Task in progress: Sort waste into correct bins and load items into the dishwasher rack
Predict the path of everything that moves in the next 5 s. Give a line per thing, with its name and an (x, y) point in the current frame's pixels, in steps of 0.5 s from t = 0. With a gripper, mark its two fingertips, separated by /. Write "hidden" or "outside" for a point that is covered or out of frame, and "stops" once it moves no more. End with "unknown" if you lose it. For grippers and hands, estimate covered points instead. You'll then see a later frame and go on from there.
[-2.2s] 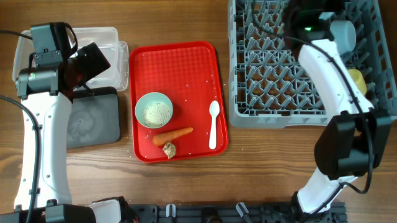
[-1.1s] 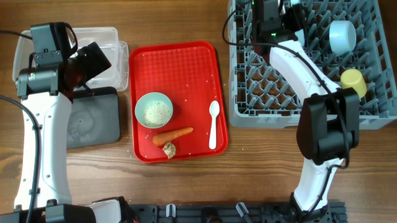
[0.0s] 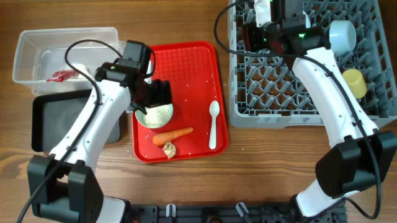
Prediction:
light blue plate: (299, 23) (293, 23) (290, 24) (291, 22) (297, 20) stops
robot's left gripper: (143, 104)/(170, 99) (144, 104)/(172, 99) (144, 103)/(172, 97) (144, 102)/(172, 97) (145, 102)/(172, 97) (145, 101)/(172, 96) (145, 100)/(173, 94) (145, 100)/(173, 94) (148, 96)/(173, 90) (165, 104)/(175, 102) (169, 100)/(173, 100)
robot's right gripper: (244, 33)/(262, 26) (261, 43)/(279, 35) (263, 45)/(278, 35) (267, 38)/(281, 28) (303, 15)/(320, 10) (295, 19)/(321, 16) (291, 3)/(321, 1) (281, 11)/(310, 7) (278, 12)/(306, 8) stops

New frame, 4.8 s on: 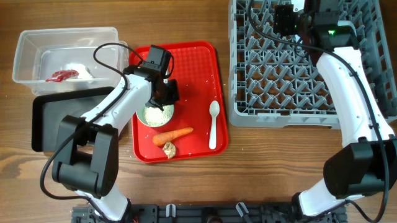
mint green bowl: (155, 109) (155, 109) (138, 109) (121, 110) (102, 107) (79, 102) (77, 100) (81, 99) (85, 97) (84, 95) (83, 94)
white rice: (158, 113) (158, 113) (140, 113) (122, 113) (102, 113) (76, 113) (75, 116) (79, 120) (84, 123) stops
robot's left gripper: (169, 100)/(173, 99) (169, 101)/(173, 100) (171, 101)/(171, 101) (153, 97)/(153, 97) (109, 97)/(109, 97) (77, 92)/(77, 92) (77, 93)/(77, 93) (78, 90)/(78, 90) (78, 89)/(78, 89) (77, 90)/(77, 90) (74, 86)/(74, 86)

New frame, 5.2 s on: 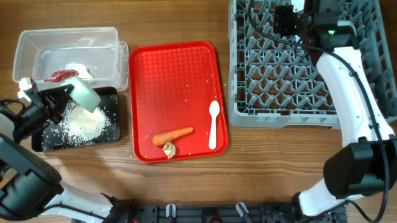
mint green bowl: (82, 94) (84, 98) (102, 92) (142, 82) (174, 81) (185, 81) (185, 81) (185, 81) (189, 68) (192, 56) hidden
robot's left gripper: (74, 87)/(74, 87) (76, 89)/(76, 89) (88, 85)/(88, 84) (144, 76)/(144, 76) (187, 82)/(195, 82) (144, 69)/(163, 65) (123, 75)/(141, 67) stops
robot's right gripper: (278, 13)/(306, 10) (278, 14)/(306, 10) (278, 14)/(306, 11) (278, 15)/(305, 12) (272, 19)/(299, 15) (221, 34)/(244, 24) (191, 71)/(205, 63) (198, 71)/(204, 67) (200, 67)/(200, 67) (243, 17)/(243, 17) (304, 11)/(305, 11)

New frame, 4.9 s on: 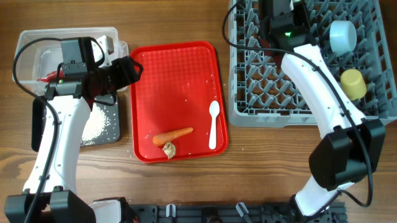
mint green bowl: hidden hidden hidden (302, 26) (288, 41) (280, 46) stops
orange carrot: (172, 136) (172, 136) (172, 136) (172, 136) (172, 136) (172, 136) (172, 136) (172, 136) (172, 136) (170, 134) (159, 125)
robot's left gripper: (123, 76)/(141, 68) (123, 76)/(141, 68) (123, 76)/(141, 68) (122, 76)/(141, 68) (122, 76)/(141, 68) (122, 76)/(141, 68) (123, 80)/(142, 71) (136, 109)/(162, 99) (157, 128)/(186, 132) (163, 133)/(177, 136) (159, 126)/(161, 126)
robot's right gripper: (300, 10)/(300, 10) (309, 13)/(309, 13) (321, 5)/(321, 5) (306, 14)/(306, 14) (274, 35)/(287, 23) (265, 22)/(289, 13) (250, 28)/(271, 22) (228, 36)/(247, 28) stops

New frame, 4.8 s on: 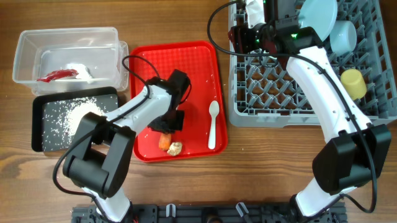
orange carrot: (167, 131) (146, 115) (90, 110) (57, 121) (61, 129) stops
beige food scrap: (175, 149) (169, 147) (169, 147) (169, 147) (169, 147) (169, 147) (169, 147) (168, 147) (166, 147) (164, 147) (140, 137)
robot's left gripper: (165, 130)/(168, 131) (144, 114)/(146, 113) (78, 105)/(81, 103) (54, 120)/(56, 118) (57, 131)/(63, 123) (63, 107)/(73, 94) (141, 107)/(159, 102) (168, 138)/(186, 138) (159, 145)/(177, 147) (163, 145)/(168, 146) (156, 135)/(160, 135)

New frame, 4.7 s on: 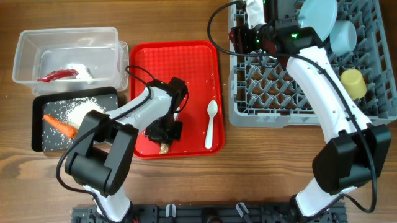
beige food scrap: (164, 147) (123, 131) (82, 115) (80, 122) stops
robot's left gripper: (163, 145)/(167, 146) (137, 121)/(140, 121) (78, 114)/(81, 111) (75, 121)/(82, 116) (74, 117)/(88, 105) (69, 110)/(84, 95) stops
robot's right gripper: (230, 36)/(249, 28) (230, 36)/(249, 28) (230, 36)/(249, 28) (230, 36)/(249, 29) (224, 45)/(244, 37) (199, 92)/(218, 86) (202, 119)/(221, 116) (198, 125)/(216, 120) (199, 128)/(216, 121) (203, 123)/(211, 120) (203, 117)/(206, 116)

